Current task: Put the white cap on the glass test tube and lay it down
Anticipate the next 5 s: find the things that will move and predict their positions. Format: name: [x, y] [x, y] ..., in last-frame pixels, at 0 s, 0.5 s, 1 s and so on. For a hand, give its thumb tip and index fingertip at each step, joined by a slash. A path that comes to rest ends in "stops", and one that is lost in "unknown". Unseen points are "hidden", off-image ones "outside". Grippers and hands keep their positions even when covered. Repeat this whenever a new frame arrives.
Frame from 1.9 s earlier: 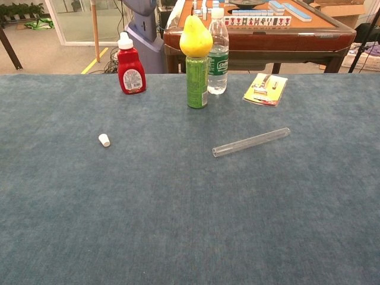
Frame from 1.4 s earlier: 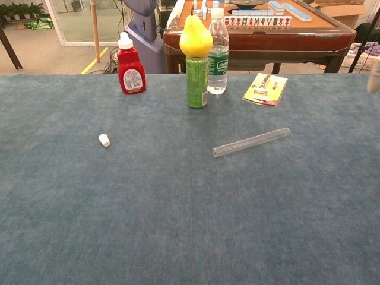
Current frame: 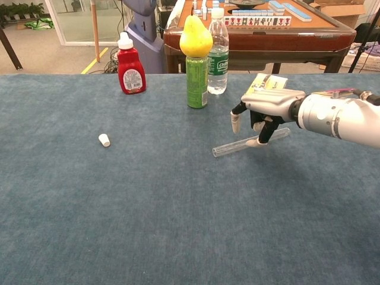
glass test tube: [252, 142] [252, 142] [252, 143] [252, 144] [250, 138] [251, 116] [271, 97] [292, 84] [296, 90] [299, 96] [304, 97]
left robot hand: outside outside outside outside outside outside outside [53, 111]/[72, 92] [64, 136]/[84, 120] [78, 146]/[97, 131] [84, 150]/[103, 137]
right robot hand: [247, 143]/[236, 132] [247, 148]/[237, 138] [248, 149]/[240, 140] [247, 150]/[242, 142] [245, 143]/[241, 135] [249, 120]/[244, 110] [272, 101]/[265, 91] [294, 87]/[286, 78] [297, 93]/[291, 84] [301, 99]/[294, 89] [306, 100]/[299, 90]

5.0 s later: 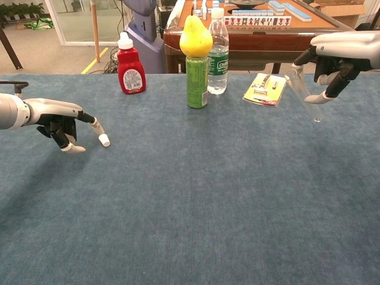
glass test tube: [304, 97] [305, 98] [305, 97] [306, 97] [308, 101] [310, 104] [311, 106] [312, 107] [312, 108] [310, 107] [286, 96]
white cap: [104, 140] [109, 147] [110, 150] [110, 151] [110, 151] [110, 151] [110, 151] [110, 151] [110, 151] [109, 141] [98, 95]
left robot hand: [84, 150]/[103, 137] [87, 156]/[108, 141] [86, 159]/[110, 143] [88, 150]/[111, 134] [97, 146]/[113, 133] [102, 149]/[112, 140] [105, 151]/[112, 143] [107, 151]/[115, 144] [108, 152]/[113, 146] [107, 143]/[112, 137] [96, 96]/[101, 90]
right robot hand: [306, 100]/[299, 90] [306, 101]/[299, 91] [307, 100]/[300, 90] [308, 100]/[301, 90] [310, 104]/[303, 94] [312, 107]/[305, 97] [313, 108]/[306, 98] [313, 110]/[306, 100] [314, 111]/[307, 101] [312, 109]/[305, 99] [287, 99]/[282, 88]

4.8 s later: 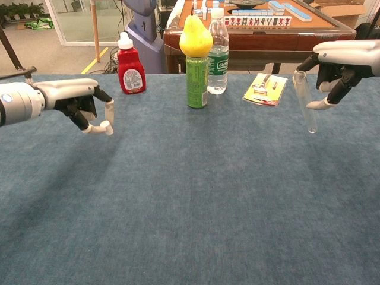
glass test tube: [306, 103] [255, 85] [205, 72] [180, 72] [166, 75] [163, 77] [163, 78] [165, 80] [166, 83] [167, 84] [180, 86]
white cap: [107, 128] [84, 46] [97, 1] [126, 7] [144, 15] [151, 25] [152, 30] [149, 36] [150, 45] [150, 49] [160, 54]
left robot hand: [106, 129]/[110, 124] [81, 46]/[87, 38] [94, 1]/[99, 0] [123, 6]/[128, 1] [141, 15]/[147, 8] [148, 26]/[154, 20] [149, 31]/[155, 25] [147, 39]/[154, 31] [148, 46]/[154, 39] [148, 51]/[154, 43] [138, 52]/[162, 23]
right robot hand: [308, 106]/[301, 95] [257, 88]/[252, 78] [205, 76]/[203, 66] [180, 75]/[179, 66] [165, 77]/[166, 68] [161, 78]/[161, 69] [162, 80]/[163, 71] [163, 81]/[163, 72] [164, 83]/[163, 74] [164, 84]/[162, 74] [178, 86]/[175, 78]

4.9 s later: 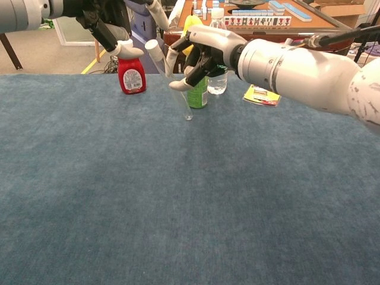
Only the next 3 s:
glass test tube: [172, 84] [212, 91] [214, 120] [208, 137] [199, 145] [196, 147] [196, 147]
white cap: [154, 50] [183, 66] [180, 110] [169, 136] [157, 151] [156, 158] [156, 159]
left robot hand: [142, 53]/[166, 28] [118, 49]/[144, 3] [105, 54]/[130, 7] [99, 62]/[125, 15] [99, 70]/[125, 23] [97, 71]/[123, 24] [58, 68]/[79, 20]
right robot hand: [170, 85]/[168, 76] [208, 91]/[205, 84] [210, 122]/[205, 114] [200, 141]/[196, 133] [190, 150]/[186, 142] [191, 155]/[181, 136] [236, 124]/[225, 102]

